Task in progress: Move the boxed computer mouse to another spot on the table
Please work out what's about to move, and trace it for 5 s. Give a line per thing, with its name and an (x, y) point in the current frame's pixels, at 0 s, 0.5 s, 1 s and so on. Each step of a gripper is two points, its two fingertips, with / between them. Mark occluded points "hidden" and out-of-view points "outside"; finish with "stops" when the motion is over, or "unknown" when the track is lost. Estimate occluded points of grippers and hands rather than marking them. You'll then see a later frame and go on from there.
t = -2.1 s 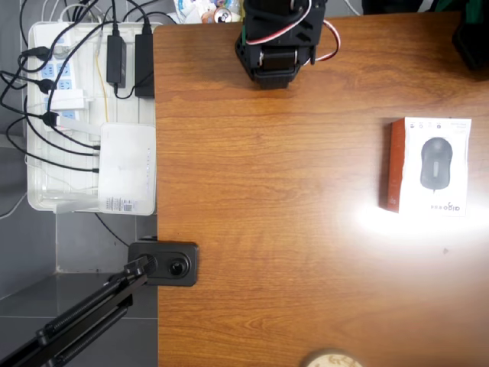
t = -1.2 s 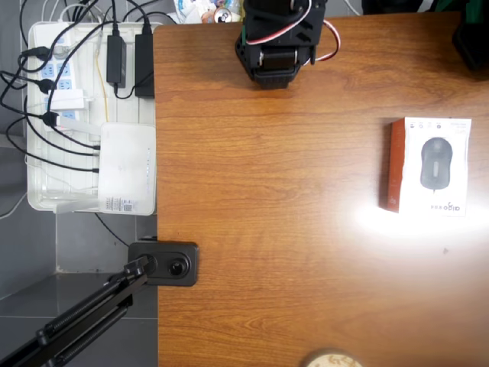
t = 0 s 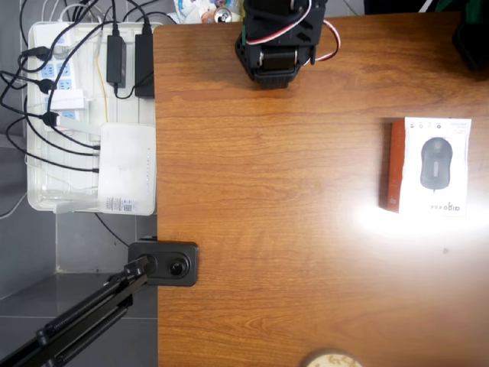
boxed computer mouse: (429, 166) (429, 166) (429, 166) (429, 166) (429, 166) (427, 165) (433, 182) (449, 226) (290, 192) (237, 162) (237, 156)
black robot gripper: outside outside outside (439, 151)/(474, 169) (399, 203)/(469, 180) (387, 188)/(463, 172) (388, 197)/(464, 180) (410, 245)/(478, 212) (259, 183)/(319, 201) (209, 145)/(262, 181) (209, 140)/(260, 177)

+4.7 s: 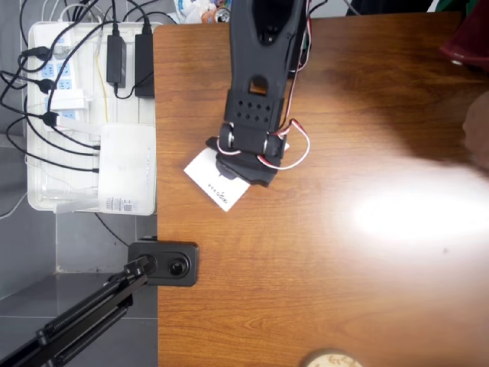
boxed computer mouse: (237, 158) (237, 154) (246, 161) stops
black robot gripper: (209, 142)/(261, 179) (209, 139)/(260, 176) (230, 139)/(257, 189) (240, 103)/(256, 144) (248, 59)/(257, 86) (252, 32)/(257, 50) outside outside outside outside outside

